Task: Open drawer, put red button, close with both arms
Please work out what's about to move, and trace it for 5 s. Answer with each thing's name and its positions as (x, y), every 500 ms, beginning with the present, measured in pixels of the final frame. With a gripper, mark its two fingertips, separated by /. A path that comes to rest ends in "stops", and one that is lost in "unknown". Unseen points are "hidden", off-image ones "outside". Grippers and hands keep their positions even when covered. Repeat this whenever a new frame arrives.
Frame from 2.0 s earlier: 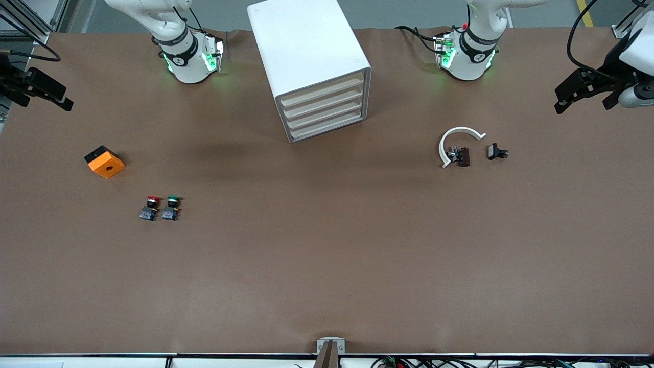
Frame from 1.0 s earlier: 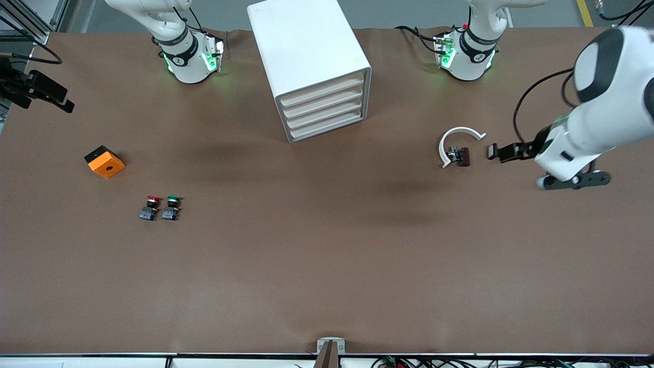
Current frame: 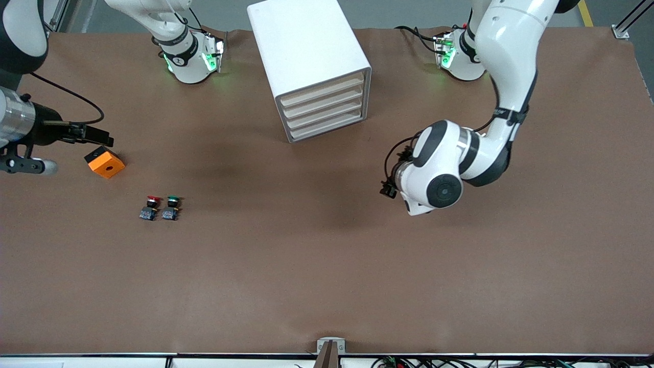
red push button: (150, 209) (150, 209) (150, 209) (150, 209) (150, 209) (150, 208) (149, 206) (163, 186) (185, 155) (216, 134) (263, 130)
white drawer: (316, 77) (316, 77) (316, 77) (316, 77) (316, 77) (317, 81) (322, 93) (326, 103) (329, 111) (331, 117) (331, 117)
robot's left gripper: (384, 182)/(399, 156) (347, 166)/(351, 139) (330, 144)/(328, 121) (331, 122)/(329, 106) (326, 104)/(325, 94) (325, 100)/(325, 97) (332, 112)/(332, 109) (340, 128)/(340, 126) (348, 144)/(348, 139) (357, 165)/(354, 143) (387, 190)/(388, 160)
robot's right gripper: (76, 139)/(111, 142) (97, 169)/(129, 172) (112, 188)/(140, 193) (123, 204)/(149, 210) (132, 208)/(157, 214) (140, 209)/(157, 213) (144, 209)/(154, 212) (137, 196)/(148, 199) (146, 161)/(159, 166) (229, 119)/(239, 129) (300, 109)/(306, 122)

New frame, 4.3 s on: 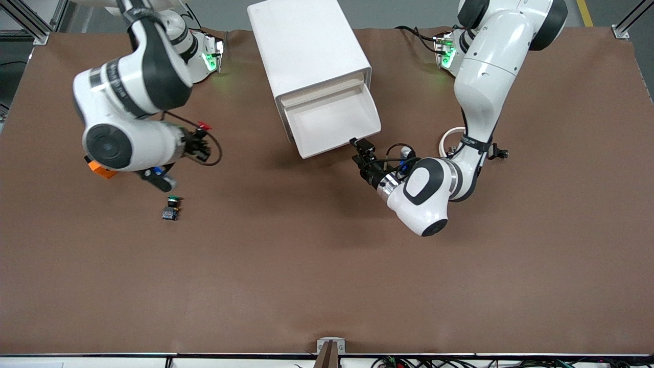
red push button: (199, 135) (246, 132) (292, 128) (326, 126) (327, 125) (328, 124) (328, 121) (321, 108) hidden hidden hidden
white drawer: (331, 117) (331, 117) (331, 117) (331, 117) (331, 117) (331, 117) (330, 113) (323, 97) (317, 80) stops
robot's left gripper: (353, 155)/(351, 140) (372, 181)/(371, 155) (413, 206)/(420, 175) (422, 219)/(443, 195) (385, 207)/(410, 190) (369, 173)/(394, 160) (352, 157)/(377, 148) (340, 137)/(366, 129) (330, 113)/(356, 106) (328, 111)/(353, 104) (340, 131)/(365, 120)
robot's right gripper: (193, 135)/(205, 143) (282, 103)/(290, 116) (314, 120)/(319, 132) (322, 118)/(327, 130) (326, 117)/(330, 129) (323, 107)/(335, 135) (268, 85)/(292, 110) (183, 96)/(217, 109) (132, 112)/(166, 118) (105, 130)/(137, 133) (81, 134)/(115, 136)

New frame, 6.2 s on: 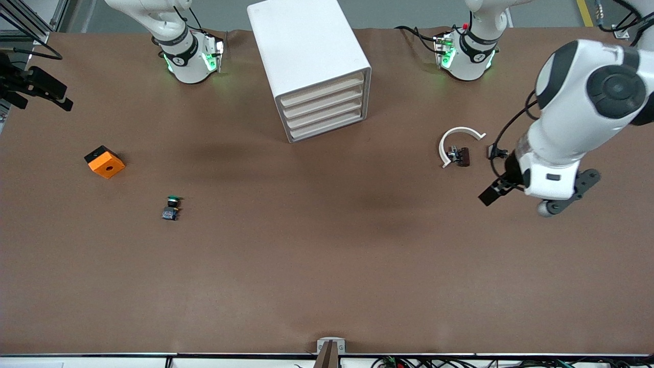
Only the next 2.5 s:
robot's left gripper: (485, 201)/(512, 180) (546, 170)/(585, 156) (562, 131)/(606, 123) (559, 108)/(606, 105) stops

